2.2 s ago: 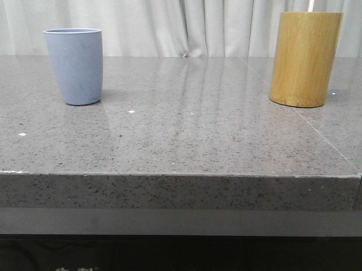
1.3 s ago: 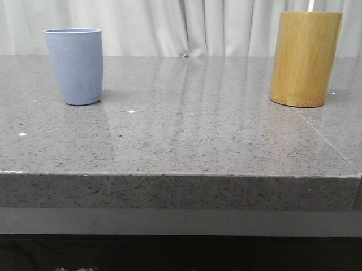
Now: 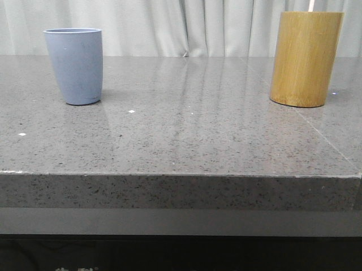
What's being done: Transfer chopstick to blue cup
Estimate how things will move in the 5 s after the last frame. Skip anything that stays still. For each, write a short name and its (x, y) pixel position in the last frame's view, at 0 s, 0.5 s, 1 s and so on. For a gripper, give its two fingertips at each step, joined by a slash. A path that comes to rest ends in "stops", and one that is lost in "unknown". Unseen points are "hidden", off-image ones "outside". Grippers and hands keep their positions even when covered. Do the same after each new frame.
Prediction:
blue cup: (76, 66) (76, 66) (76, 66) (76, 66) (76, 66) (77, 65) (121, 61) (176, 55) (199, 62) (199, 68) (199, 68)
black gripper: outside outside outside outside (31, 37)/(74, 36) (47, 45)/(65, 44) (95, 43)/(105, 42) (151, 37)/(160, 36) (175, 44)/(185, 42) outside outside

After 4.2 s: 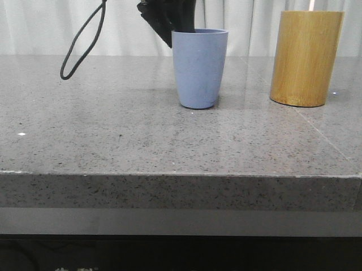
pink chopstick: (309, 24) (309, 24) (309, 24) (309, 24) (309, 24) (307, 20) (301, 6) hidden (203, 10) (198, 17) (192, 24)

